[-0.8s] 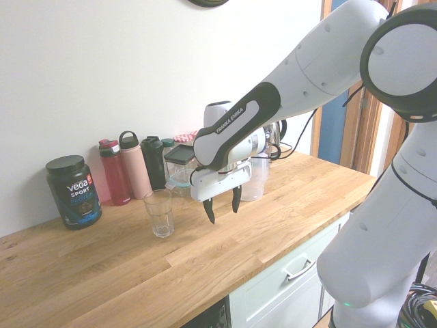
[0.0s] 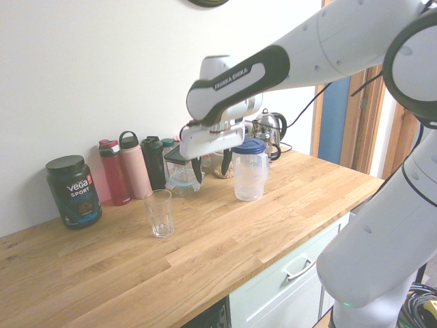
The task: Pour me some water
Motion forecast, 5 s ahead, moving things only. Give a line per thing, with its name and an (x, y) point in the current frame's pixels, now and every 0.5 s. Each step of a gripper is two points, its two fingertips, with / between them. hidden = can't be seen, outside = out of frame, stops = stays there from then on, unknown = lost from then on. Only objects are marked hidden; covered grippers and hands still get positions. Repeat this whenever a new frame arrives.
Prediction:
clear plastic pitcher with blue lid: (249, 169) (249, 169) (249, 169) (249, 169) (247, 168) (244, 167) (229, 154) (203, 158) (189, 165) (192, 168) (193, 164)
robot gripper: (200, 183)/(223, 175) (219, 178)/(241, 171) (237, 173)/(259, 167) (250, 170)/(269, 164) (251, 169)/(266, 163) (252, 167)/(262, 163) (240, 153)/(244, 151) (219, 152)/(223, 150) (204, 151)/(208, 148) (200, 152)/(203, 149) (202, 147)/(205, 145)

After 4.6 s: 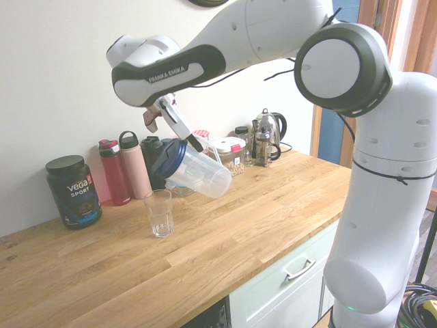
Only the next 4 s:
clear plastic pitcher with blue lid: (193, 168) (194, 162) (195, 157) (194, 153) (213, 151) (245, 148) (253, 151) (255, 156) (257, 161)
robot gripper: (200, 152)/(203, 149) (202, 146)/(205, 144) (205, 141)/(208, 139) (206, 138)/(209, 136) (225, 139)/(228, 137) (259, 142)/(262, 140) (268, 146)/(271, 144) (270, 151)/(273, 149) (272, 156)/(275, 154)

